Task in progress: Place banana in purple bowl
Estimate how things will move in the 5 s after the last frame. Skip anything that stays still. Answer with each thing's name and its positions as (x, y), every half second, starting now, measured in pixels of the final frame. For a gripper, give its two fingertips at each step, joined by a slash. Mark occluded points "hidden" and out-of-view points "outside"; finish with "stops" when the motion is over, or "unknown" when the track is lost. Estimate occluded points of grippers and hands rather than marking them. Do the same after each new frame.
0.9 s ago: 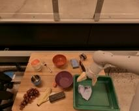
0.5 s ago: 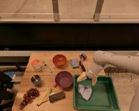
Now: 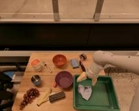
robot's right gripper: (80, 81)/(94, 84) (80, 81)/(94, 84) (79, 80)/(93, 83) (77, 79)/(90, 82) (61, 80)/(75, 79) (41, 91)/(57, 84) (38, 94)/(54, 86) (36, 98)/(52, 90) (33, 100)/(49, 92) (35, 102)/(51, 95) (41, 100)/(49, 96)

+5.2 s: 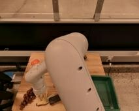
yellow banana: (43, 100) (46, 94) (48, 88) (53, 82) (61, 82) (64, 83) (64, 83) (65, 83) (65, 83) (65, 82) (66, 81)
dark rectangular block: (56, 99) (57, 97) (57, 95) (58, 94) (60, 93) (61, 95) stops
robot's right gripper: (43, 99)/(47, 97) (44, 95)/(45, 95) (44, 86)/(45, 86) (53, 76)/(54, 76) (62, 76)/(63, 76) (61, 77)/(65, 77) (61, 77)/(65, 77) (63, 77)/(67, 78) (59, 76)/(70, 78) (59, 74)/(74, 77) (60, 70)/(75, 74)

